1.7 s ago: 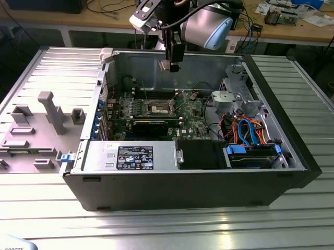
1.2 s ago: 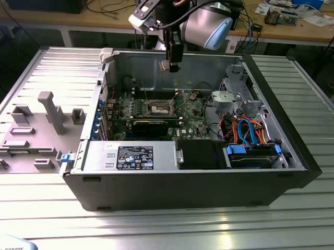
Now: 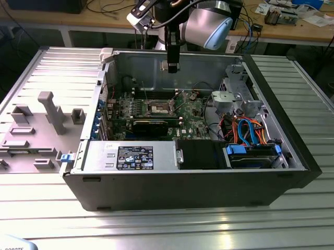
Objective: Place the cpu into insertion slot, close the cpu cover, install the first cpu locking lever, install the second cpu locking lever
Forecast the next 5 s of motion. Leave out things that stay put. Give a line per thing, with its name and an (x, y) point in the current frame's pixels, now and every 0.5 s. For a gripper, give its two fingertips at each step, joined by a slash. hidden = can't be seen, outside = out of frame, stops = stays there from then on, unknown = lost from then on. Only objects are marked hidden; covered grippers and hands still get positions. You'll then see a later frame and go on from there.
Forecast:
silver square CPU chip: (170, 65) (170, 65) (169, 65) (168, 66) (167, 67) (166, 67) (165, 69) (165, 73) stops
gripper: (172, 79)/(171, 68) (172, 79)/(171, 68) (171, 79)/(170, 68) (169, 79)/(168, 68) (168, 79)/(168, 69) (168, 79)/(168, 69) (167, 82)/(167, 71) (166, 85)/(166, 75) stops

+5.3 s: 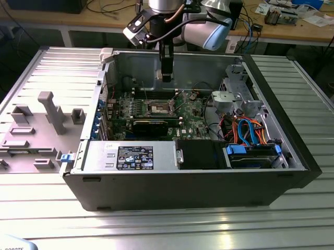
silver square CPU chip: (165, 75) (165, 79) (164, 82) (163, 86) (163, 89) (163, 91) (162, 94) (161, 98) (161, 101) stops
gripper: (166, 88)/(165, 77) (165, 91)/(165, 81) (165, 95)/(164, 85) (164, 99)/(164, 88) (164, 102)/(164, 92) (164, 105)/(163, 94) (164, 107)/(163, 97) (163, 111)/(162, 101) (162, 114)/(162, 104) stops

